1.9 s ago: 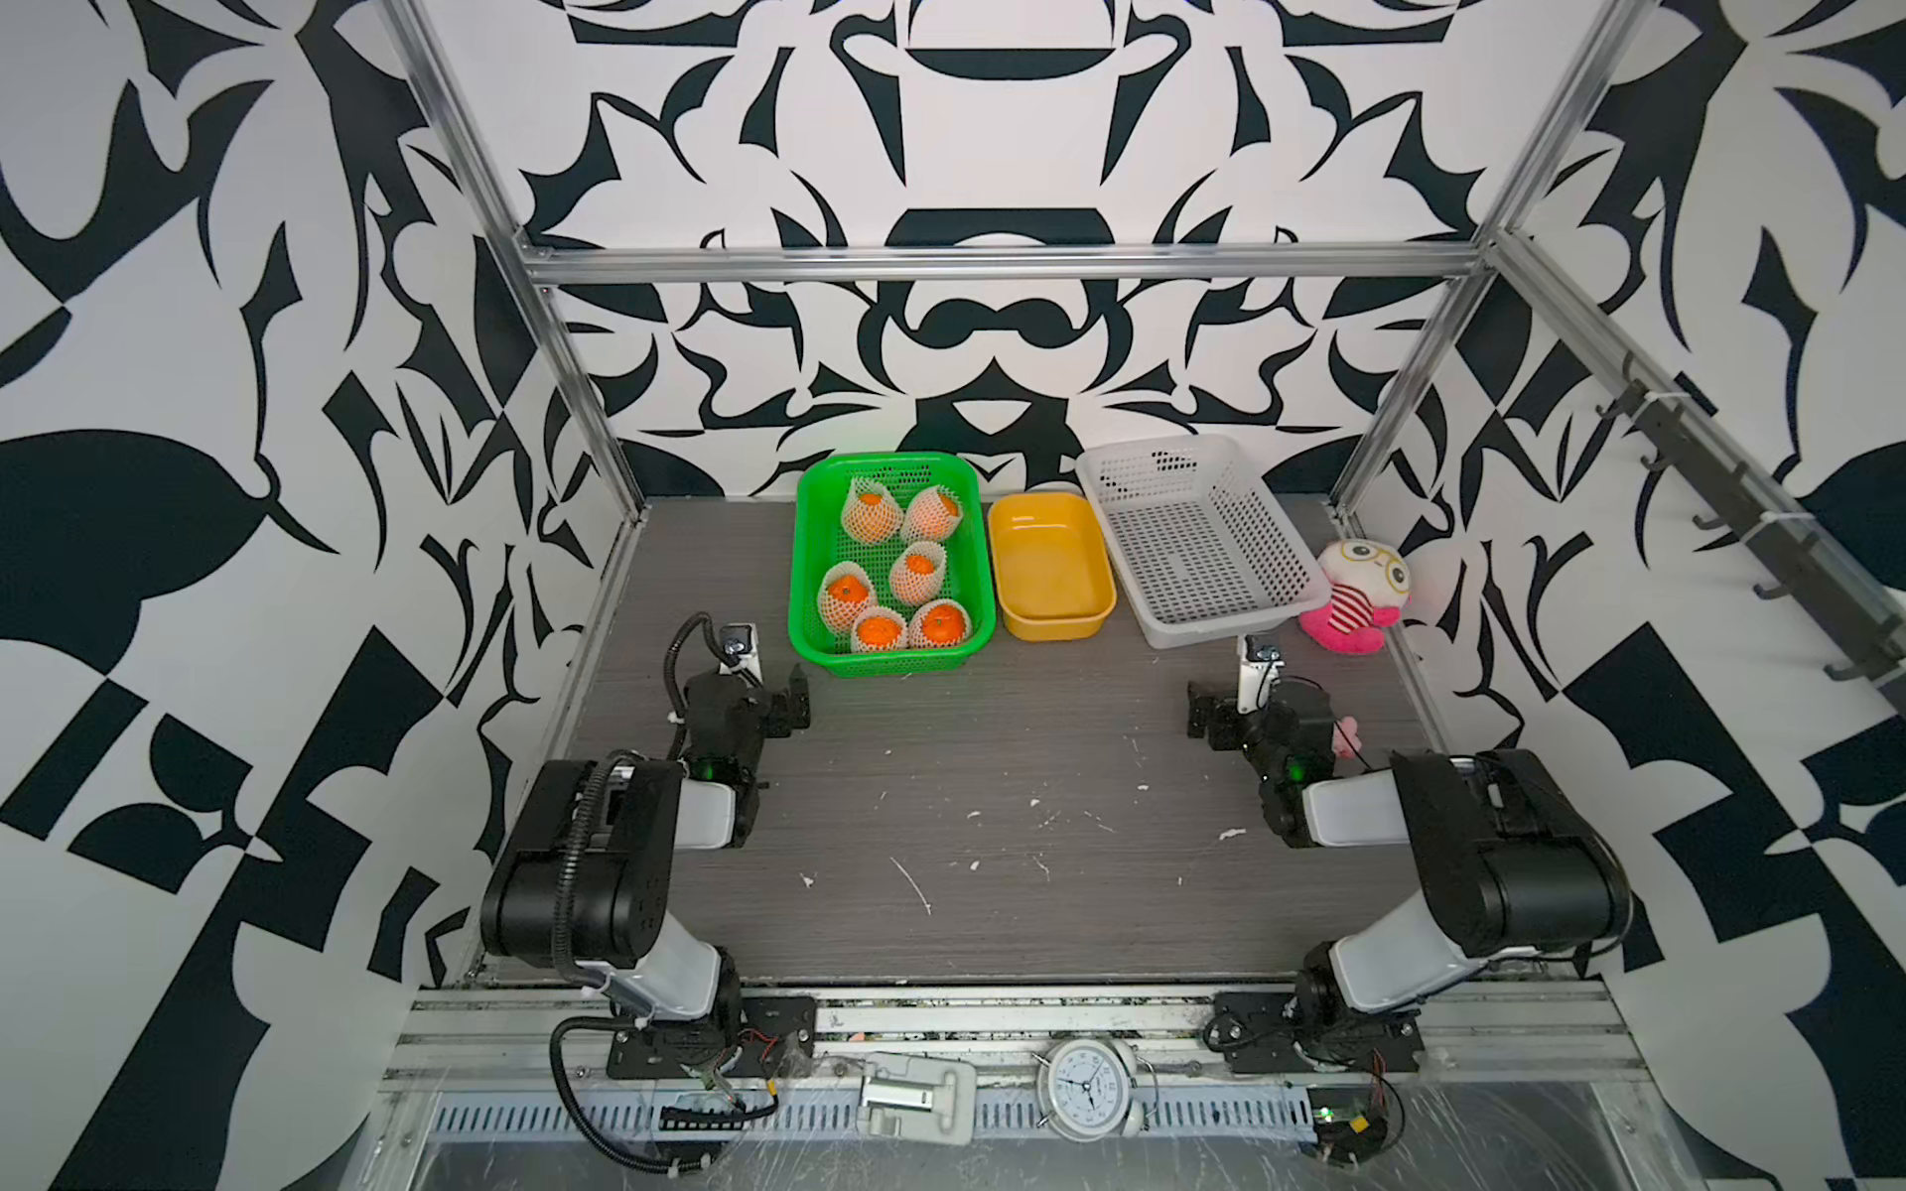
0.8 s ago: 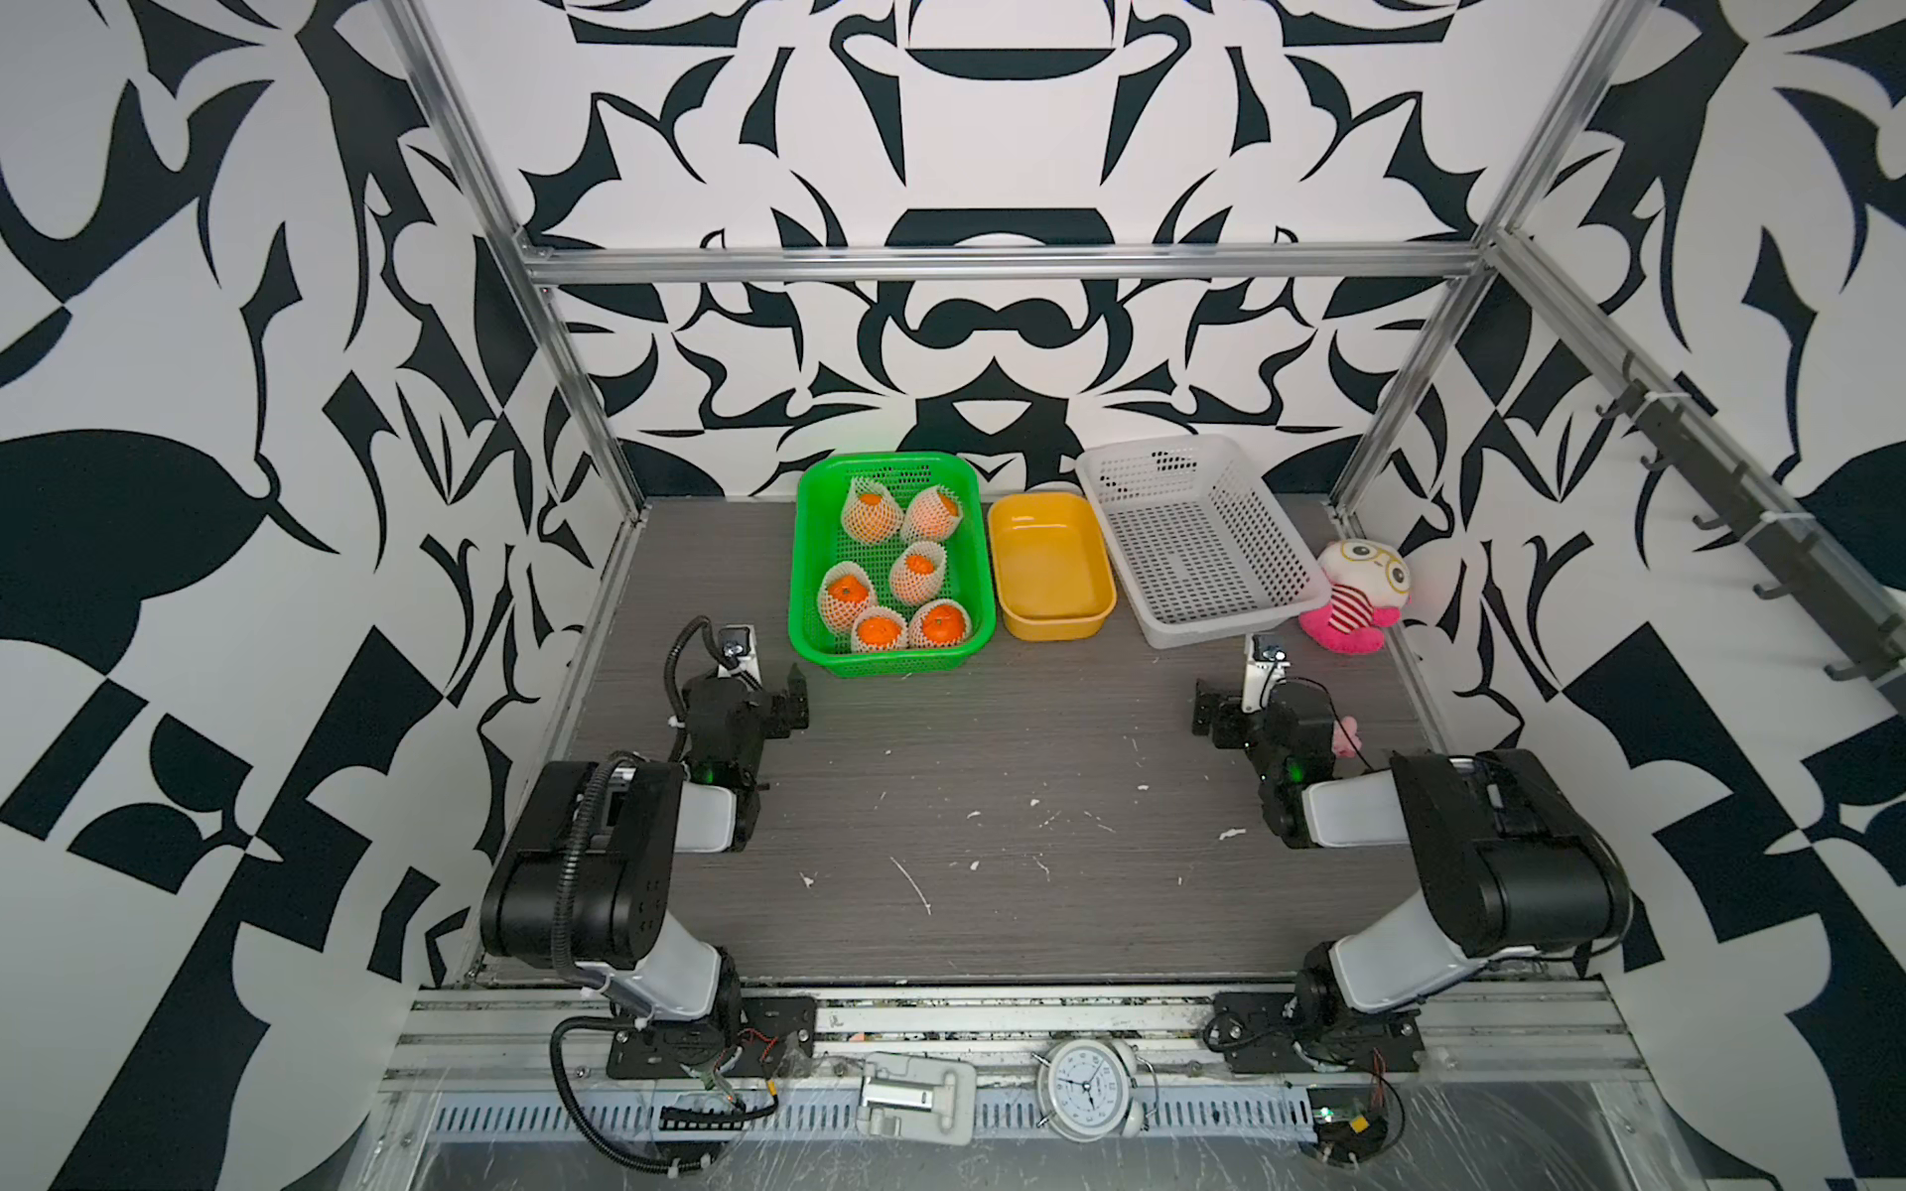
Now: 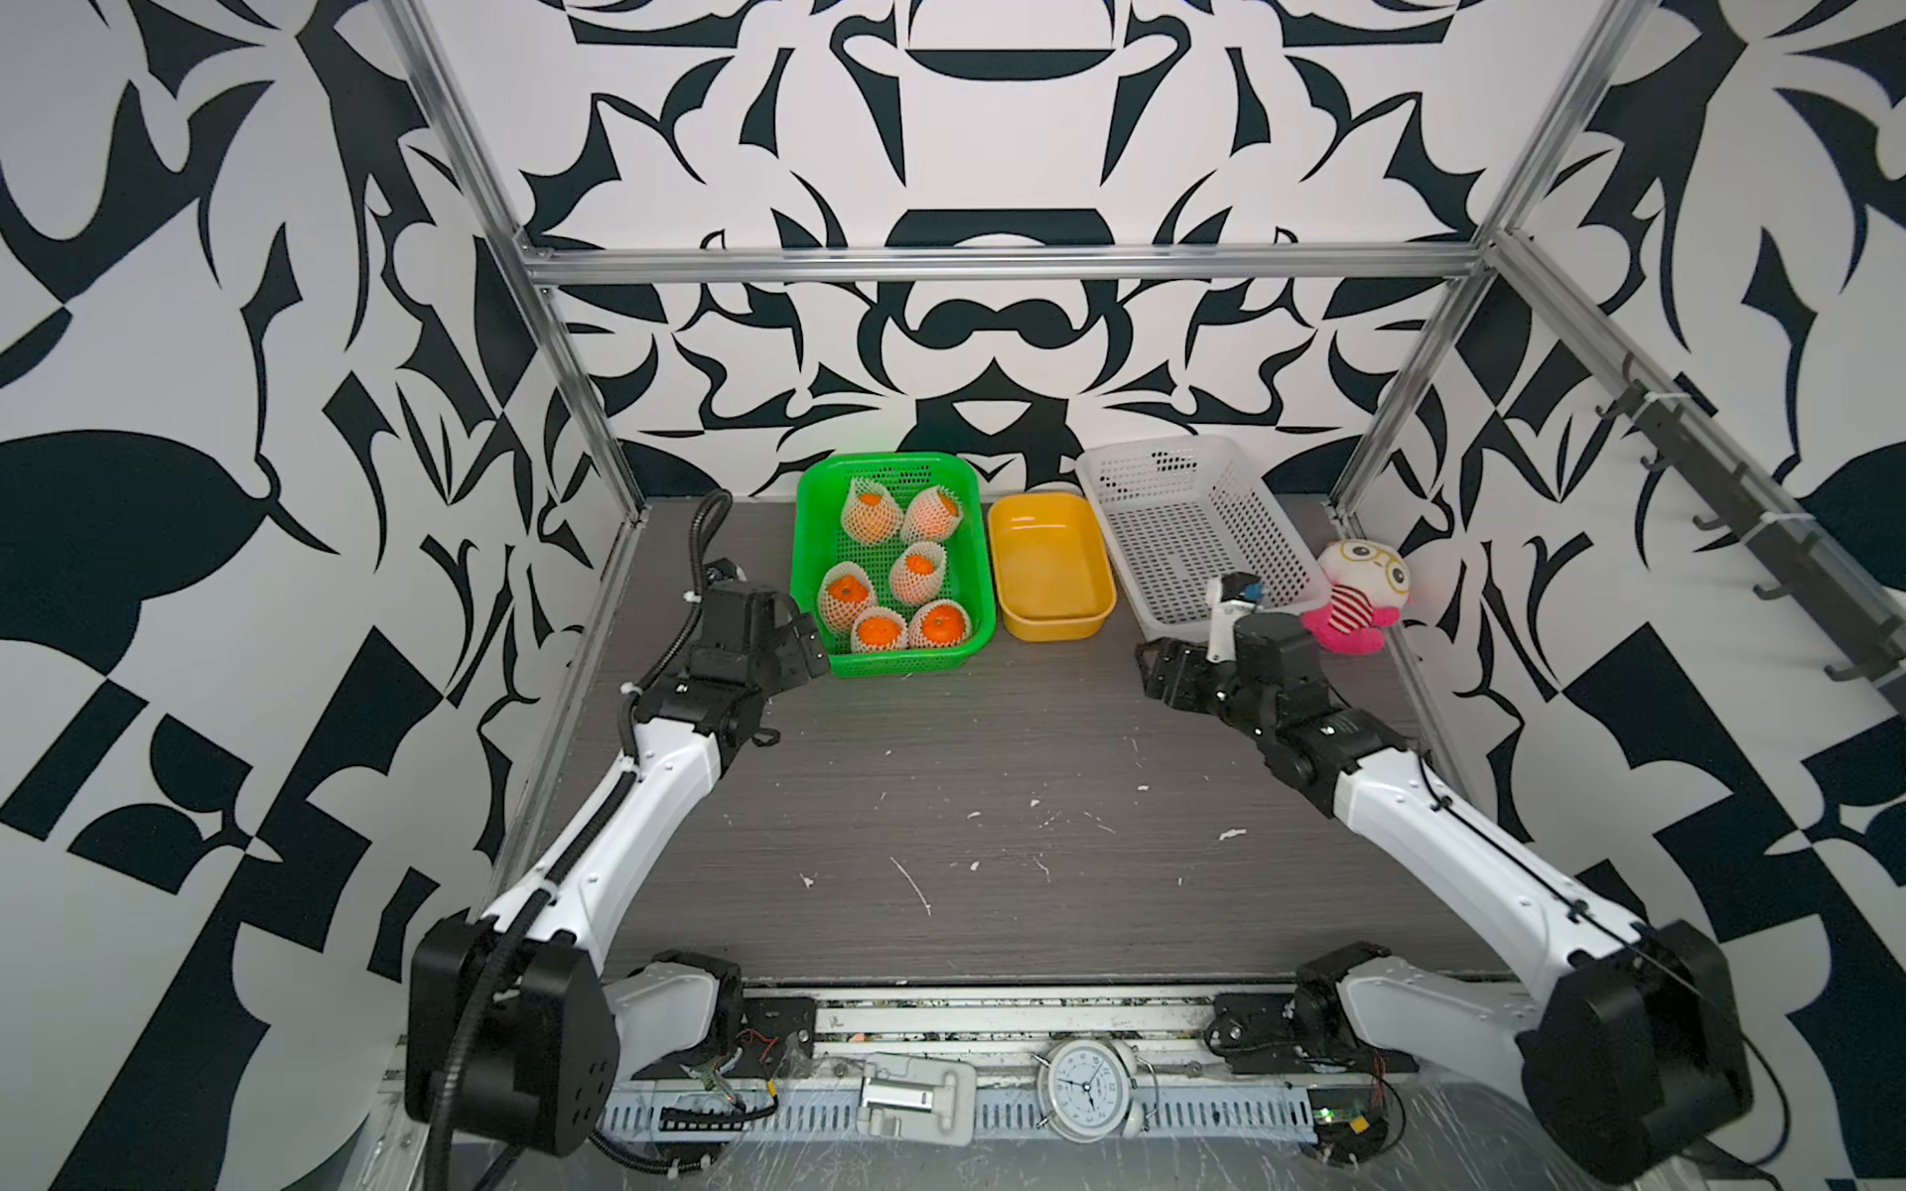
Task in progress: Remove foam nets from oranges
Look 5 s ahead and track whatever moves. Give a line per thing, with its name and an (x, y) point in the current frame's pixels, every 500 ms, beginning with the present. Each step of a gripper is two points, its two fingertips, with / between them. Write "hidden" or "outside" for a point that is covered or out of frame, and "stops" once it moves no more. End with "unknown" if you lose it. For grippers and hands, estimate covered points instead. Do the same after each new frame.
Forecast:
green basket of netted oranges: (890, 560) (890, 560) (890, 563) (873, 589) (876, 622) stops
orange: (917, 575) (917, 575) (914, 575) (903, 601) (905, 637) stops
white foam net: (917, 575) (917, 575) (914, 575) (903, 601) (905, 637) stops
robot's left gripper: (732, 659)/(808, 634) (736, 663)/(796, 630) (774, 652)/(801, 639) (777, 681)/(792, 674) (770, 728)/(794, 716) (746, 710)/(804, 680) (752, 720)/(817, 685) stops
robot's right gripper: (1145, 646)/(1197, 657) (1024, 642)/(1076, 637) (1007, 643)/(1056, 636) (996, 651)/(1046, 640) (963, 655)/(1014, 636) (908, 646)/(964, 623) (891, 649)/(952, 623) (879, 644)/(937, 618) (877, 653)/(934, 627) (883, 657)/(932, 635) (888, 663)/(930, 644)

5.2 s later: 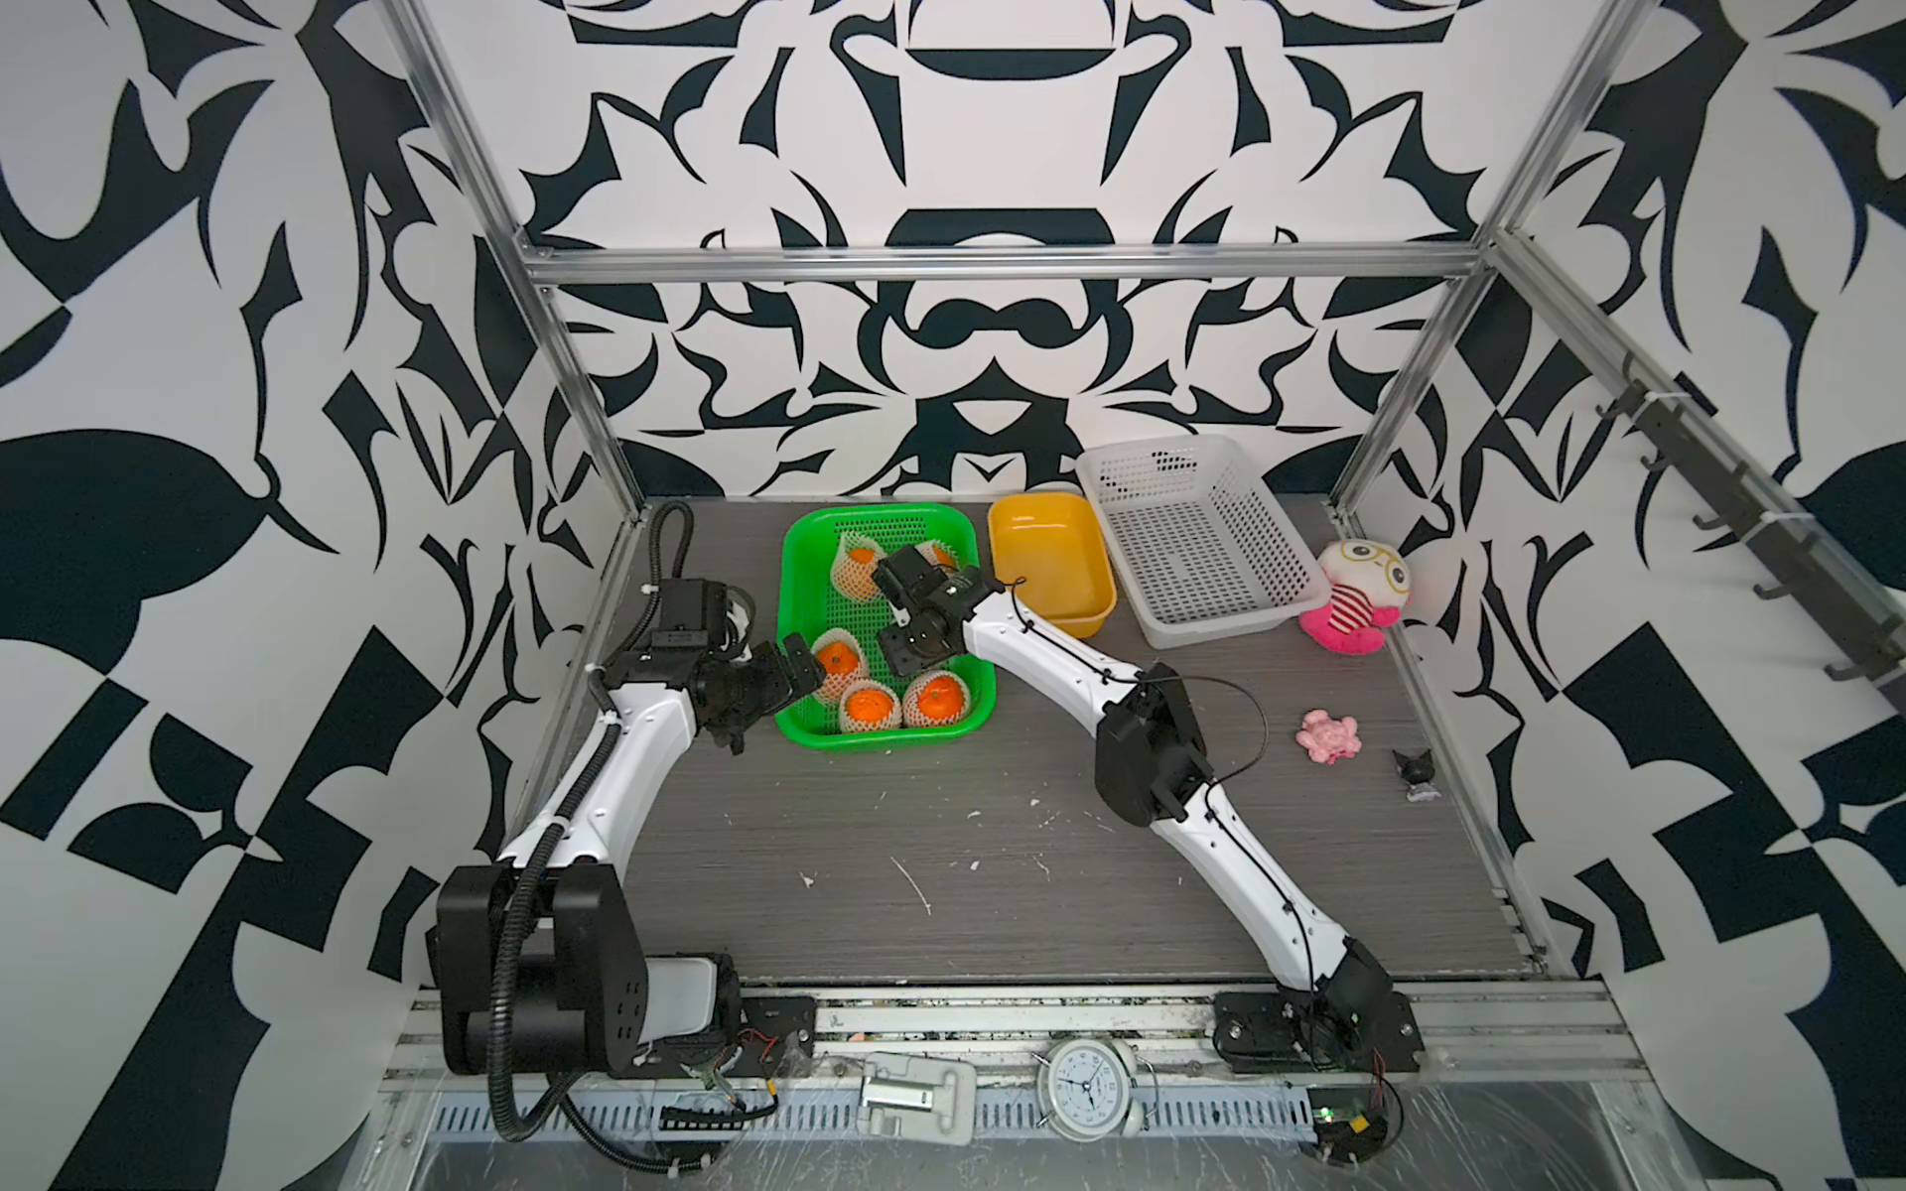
orange: (914, 640) (914, 618) (919, 613) (963, 680) (1010, 749) (1026, 786) (1026, 797) (1024, 804) (1025, 813) (1026, 830) (1018, 837)
white foam net: (914, 640) (914, 618) (919, 613) (963, 680) (1010, 749) (1026, 786) (1026, 797) (1024, 804) (1025, 813) (1026, 830) (1018, 837)
robot's left gripper: (760, 711)/(821, 674) (755, 705)/(818, 668) (751, 710)/(815, 673) (771, 757)/(835, 719) (811, 789)/(875, 755) (852, 793)/(910, 758) (863, 766)/(920, 732) (866, 742)/(921, 708) (867, 736)/(922, 701) (852, 763)/(908, 728) (864, 774)/(920, 740)
robot's right gripper: (892, 660)/(929, 644) (890, 628)/(927, 612) (896, 629)/(933, 611) (947, 676)/(987, 652) (999, 768)/(1037, 745) (1010, 808)/(1046, 785) (1011, 821)/(1047, 798) (1010, 831)/(1046, 809) (1013, 842)/(1049, 820) (1008, 852)/(1043, 829) (998, 861)/(1042, 832)

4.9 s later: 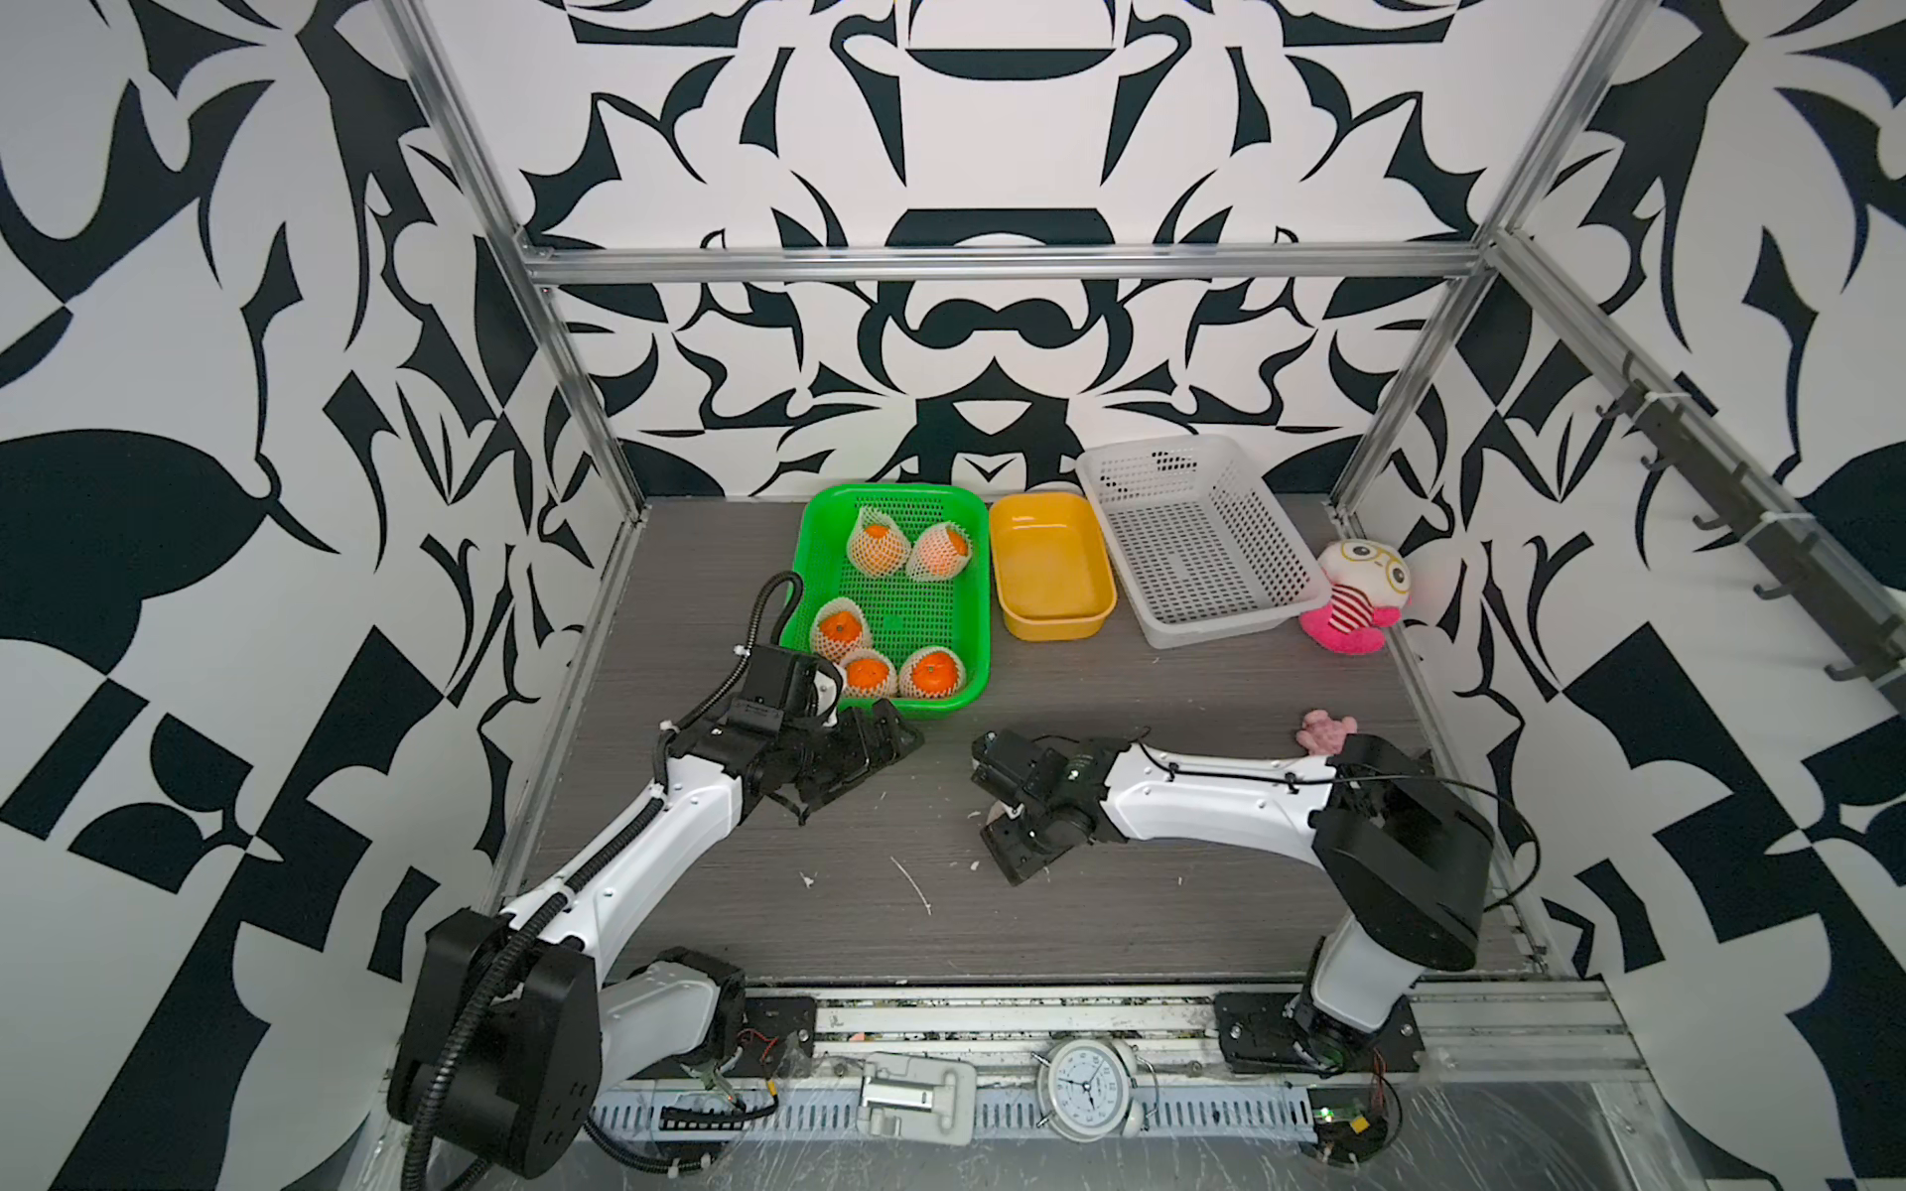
robot's left gripper: (864, 773)/(920, 740) (866, 773)/(922, 739) (870, 771)/(925, 738) (869, 776)/(925, 743) (867, 781)/(923, 748) (867, 780)/(923, 747) (869, 788)/(925, 757) (923, 834)/(979, 820) (970, 857)/(1022, 862) stops
robot's right gripper: (1000, 858)/(1041, 831) (993, 861)/(1049, 825) (989, 856)/(1051, 815) (985, 857)/(1048, 815) (975, 859)/(1037, 815) (975, 856)/(1038, 811) (969, 839)/(1033, 795) (1022, 845)/(1078, 800) (1053, 875)/(1098, 848) (1041, 886)/(1080, 861) (1034, 904)/(1067, 874)

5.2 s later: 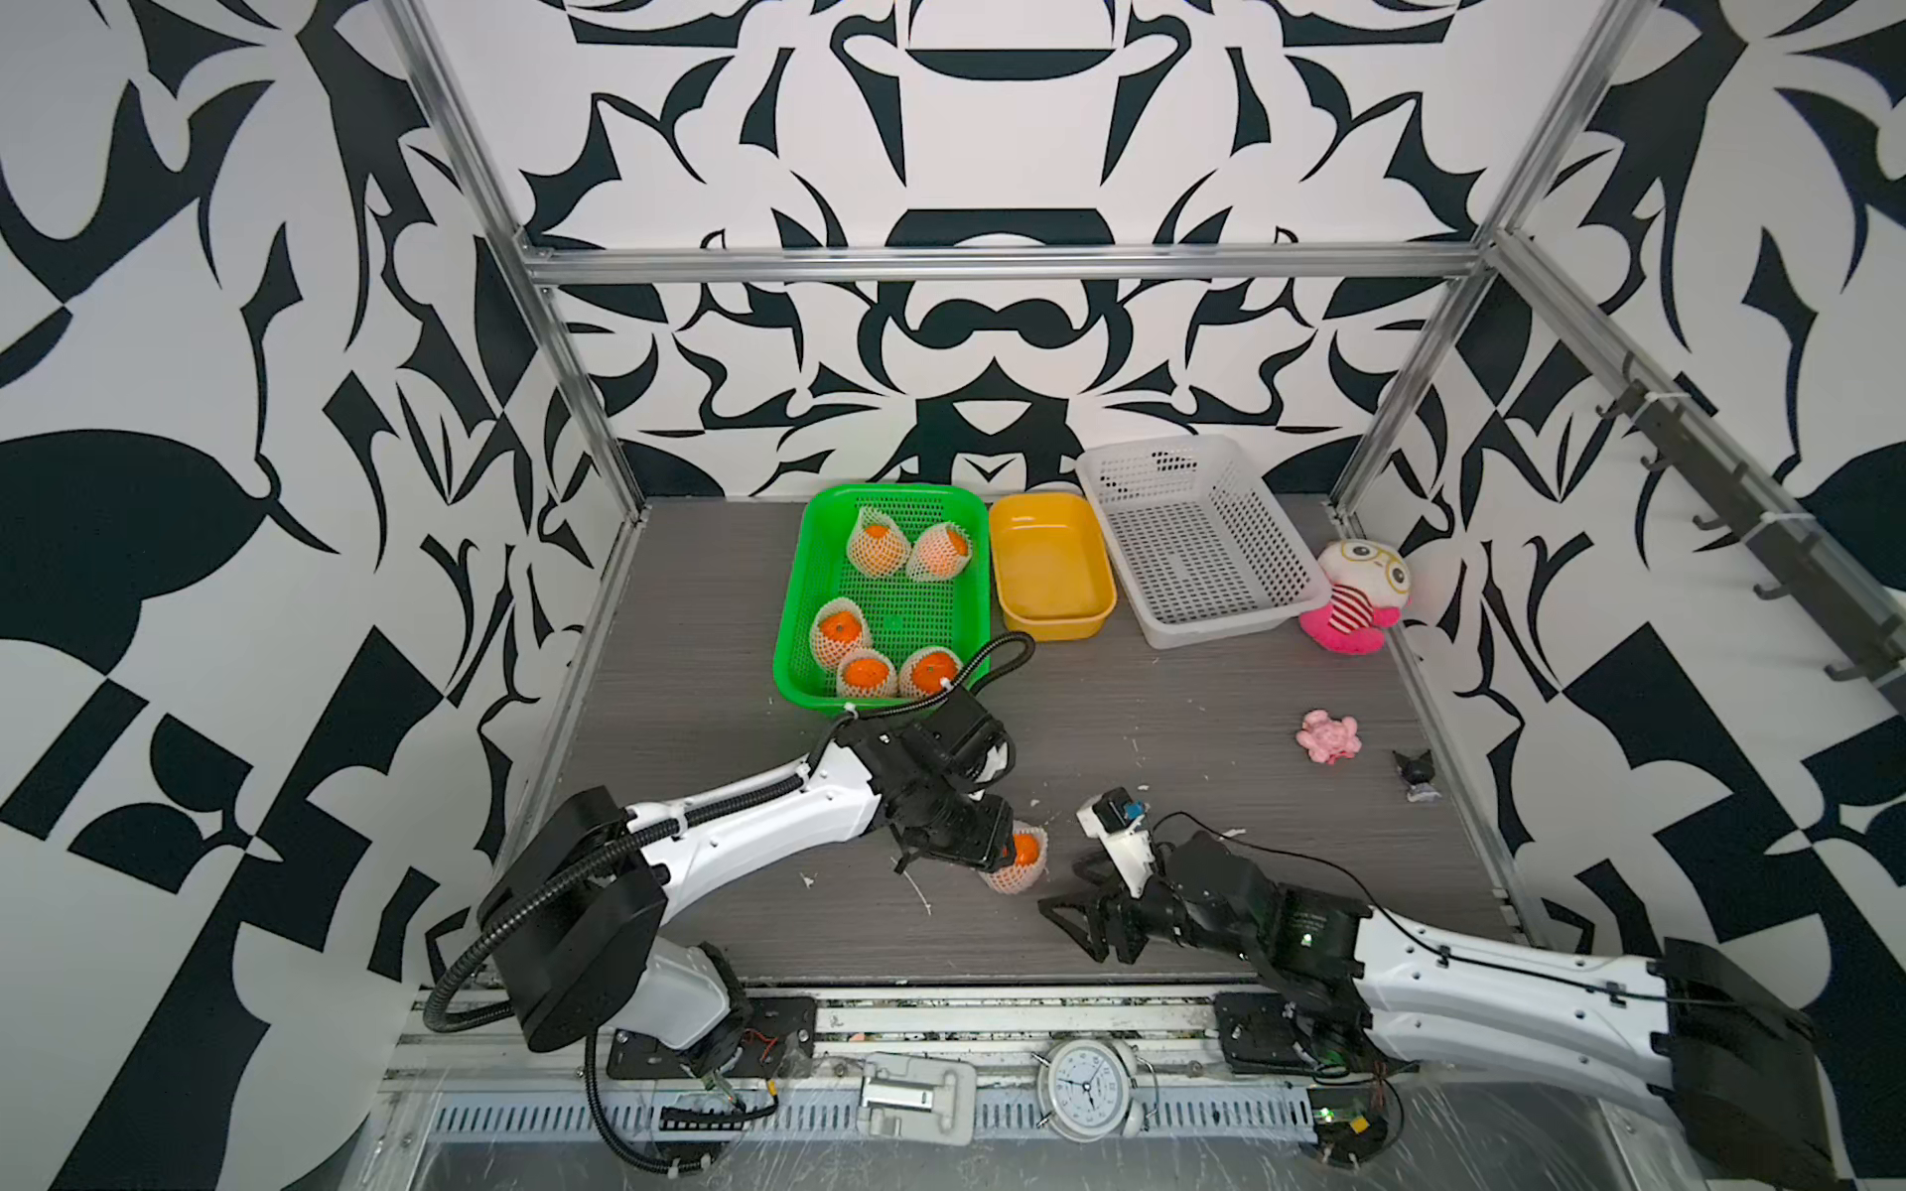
robot's left gripper: (980, 849)/(1013, 858) (982, 855)/(999, 860) (980, 854)/(993, 858) (980, 854)/(989, 856) (977, 859)/(980, 860) (978, 857)/(980, 858) (978, 858)/(980, 858) (975, 856)/(984, 859) (961, 843)/(996, 851) (947, 820)/(994, 833) (942, 808)/(990, 824)
robot's right gripper: (1042, 905)/(1072, 870) (1041, 915)/(1069, 864) (1028, 913)/(1053, 846) (1023, 912)/(1045, 835) (1019, 905)/(1041, 829) (1003, 893)/(1026, 821) (992, 884)/(1013, 824) (993, 873)/(1009, 829) (996, 862)/(1008, 832) stops

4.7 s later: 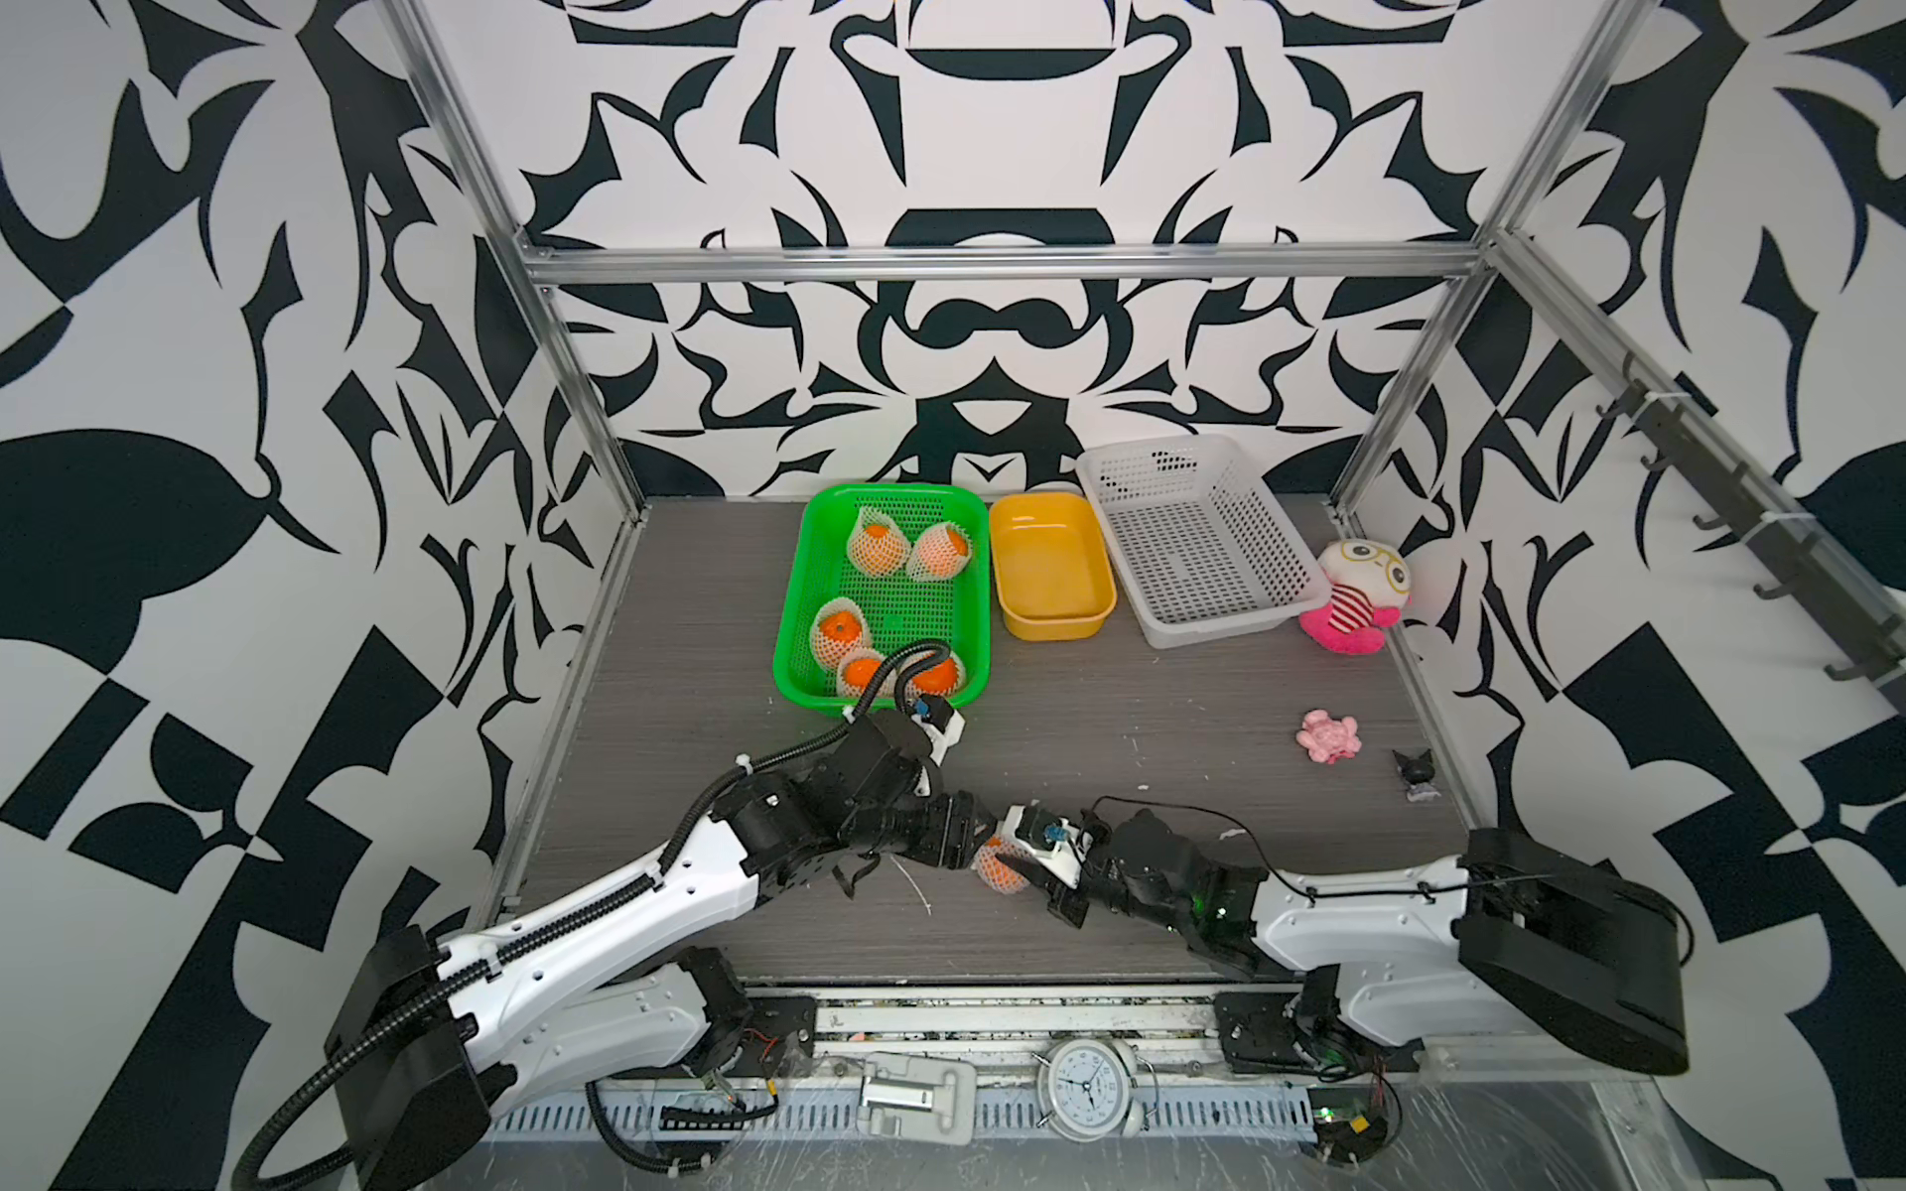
white foam net: (1004, 860) (1004, 860) (1006, 856) (1008, 851) (1013, 843) (1019, 825) (1019, 828) (1021, 828) (1024, 817) (1017, 789) (1018, 776)
robot's left gripper: (947, 810)/(994, 824) (939, 805)/(987, 823) (930, 801)/(978, 822) (932, 798)/(977, 823) (951, 811)/(988, 839) (961, 813)/(994, 845) (969, 815)/(1003, 847) (994, 830)/(1011, 850) (999, 833)/(1001, 834) (1000, 814)/(1001, 814) (1002, 797)/(1003, 797)
robot's right gripper: (1001, 856)/(1010, 833) (1003, 848)/(1007, 837) (1004, 843)/(1008, 833) (1005, 833)/(1008, 825) (1012, 820)/(1013, 819) (1018, 796)/(1019, 796) (1018, 797)/(1018, 797) (1017, 797)/(1017, 796) (1024, 782)/(1025, 782) (1020, 779)/(1048, 757) (1037, 764)/(1070, 747)

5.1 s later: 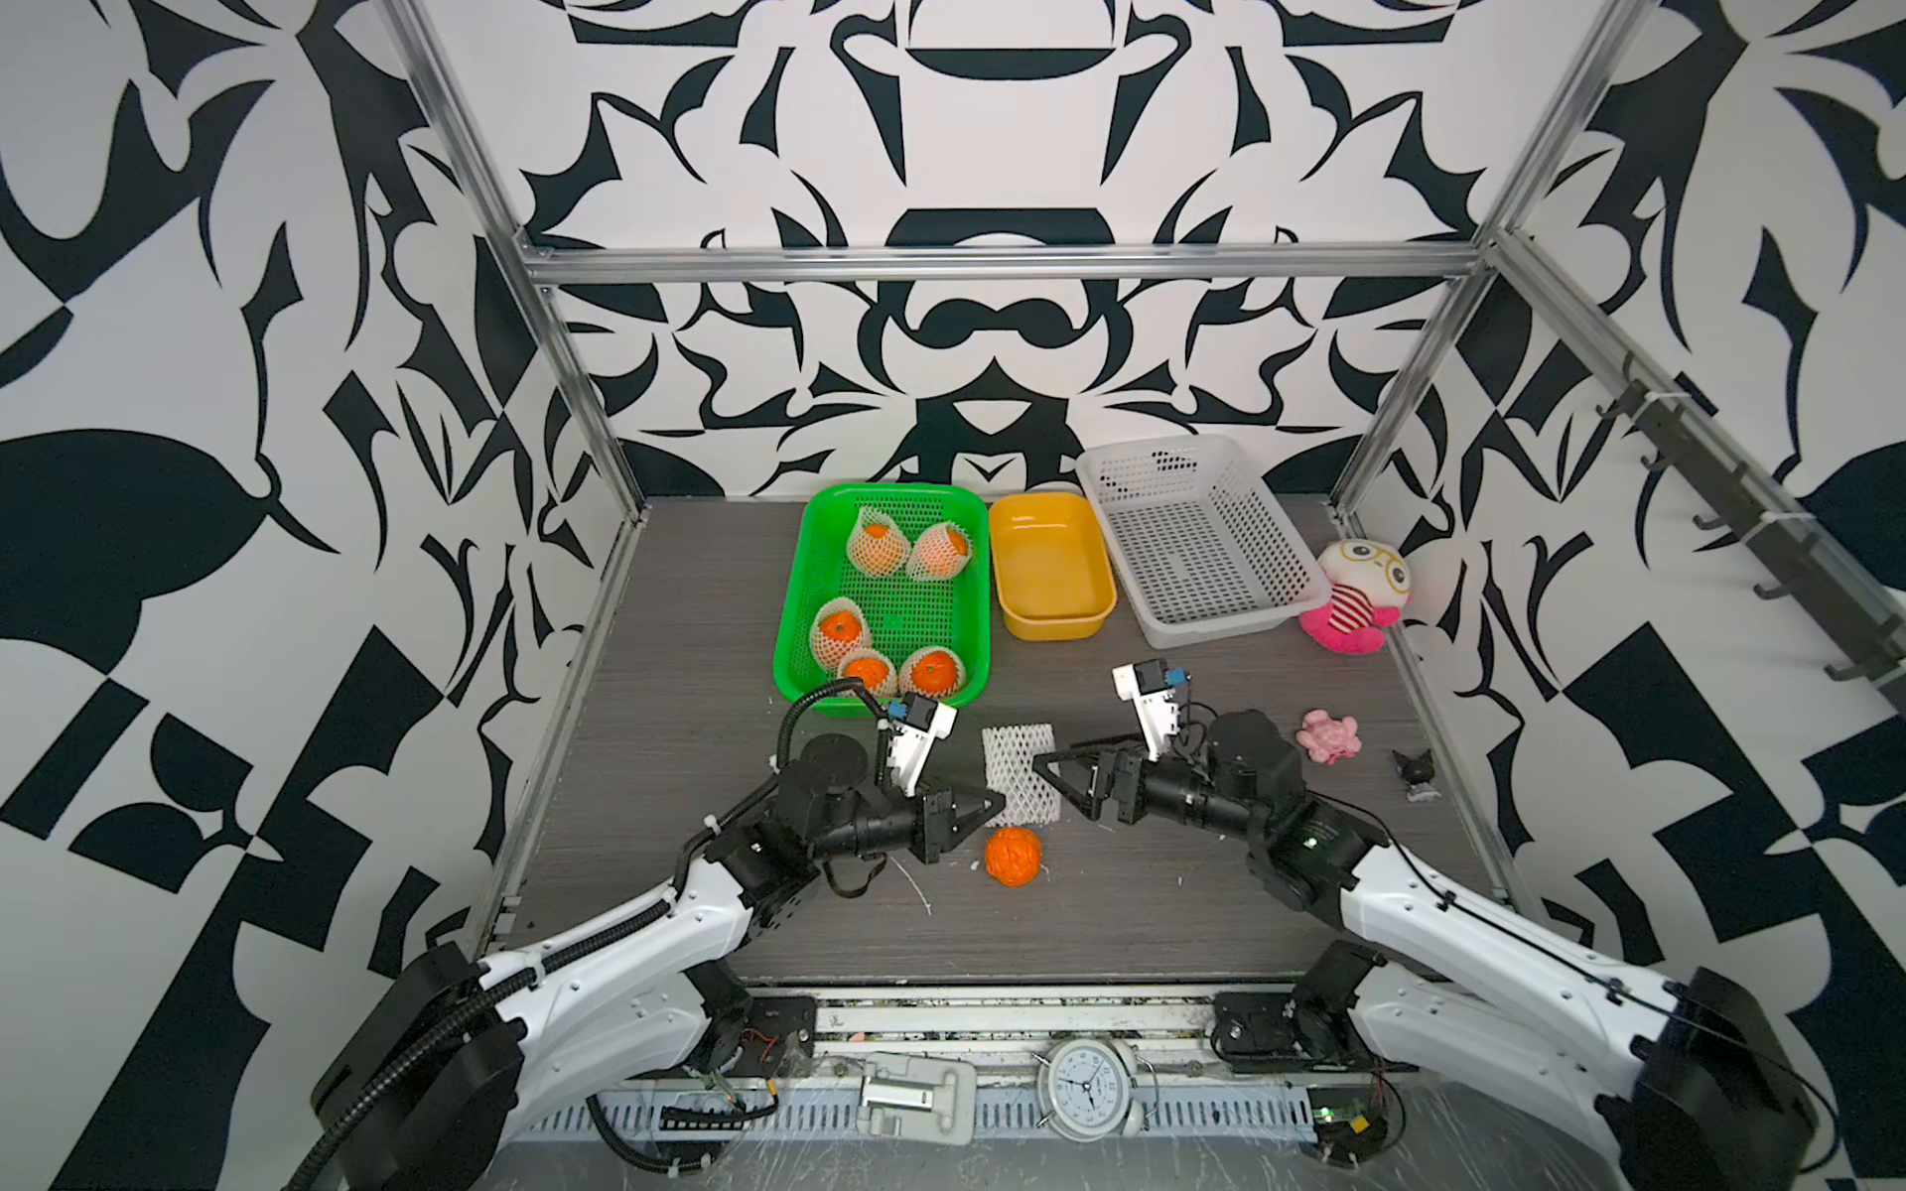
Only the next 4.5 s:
white foam net: (1019, 774) (1021, 774) (1039, 747) (1056, 720) (1075, 667) (1052, 601) stops
robot's left gripper: (1003, 796)/(1004, 797) (1004, 796)/(1005, 797) (987, 788)/(1013, 799) (947, 765)/(1001, 780) (948, 746)/(1008, 758) (941, 721)/(1004, 727) stops
robot's right gripper: (1038, 762)/(1069, 751) (1035, 760)/(1040, 759) (1044, 761)/(1045, 761) (1068, 716)/(1068, 716) (1086, 652)/(1087, 652) (1066, 573)/(1066, 573) (1045, 567)/(1046, 567) stops

